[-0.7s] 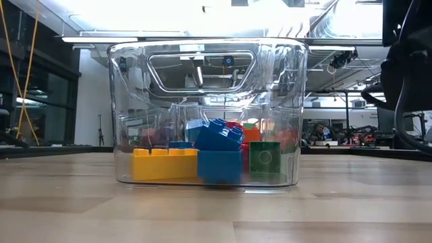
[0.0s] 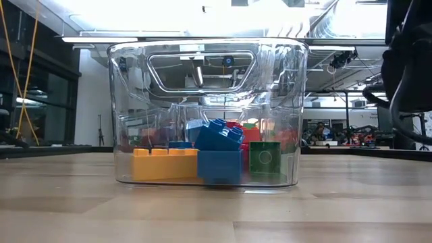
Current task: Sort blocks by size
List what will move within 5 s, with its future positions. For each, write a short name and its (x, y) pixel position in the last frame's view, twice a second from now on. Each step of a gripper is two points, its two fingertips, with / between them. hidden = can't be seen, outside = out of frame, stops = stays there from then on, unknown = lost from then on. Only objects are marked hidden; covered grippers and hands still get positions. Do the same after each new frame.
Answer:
robot's left gripper: outside (150, 3)/outside (137, 14)/outside (124, 25)/outside (120, 48)/(109, 16) (122, 61)/(116, 32) (122, 73)/(116, 47) (122, 73)/(116, 47) (119, 64)/(112, 36) (116, 61)/(108, 33) (116, 66)/(109, 39)
robot's right gripper: outside (314, 36)/(317, 54) (214, 23)/(238, 50) (224, 34)/(251, 60) (254, 36)/(280, 62) (289, 64)/(308, 88) (299, 22)/(297, 56) (314, 45)/(307, 77) (337, 112)/(336, 134) (344, 41)/(333, 73) (351, 35)/(336, 69)

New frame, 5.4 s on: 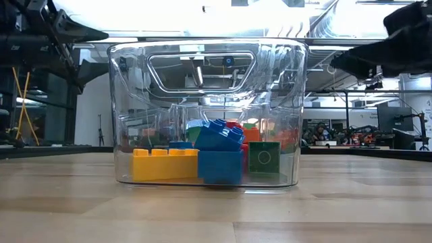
robot's left gripper: (116, 66)/(109, 39) (116, 67)/(109, 40) (116, 67)/(109, 40) (116, 67)/(109, 41) (116, 70)/(109, 51) stops

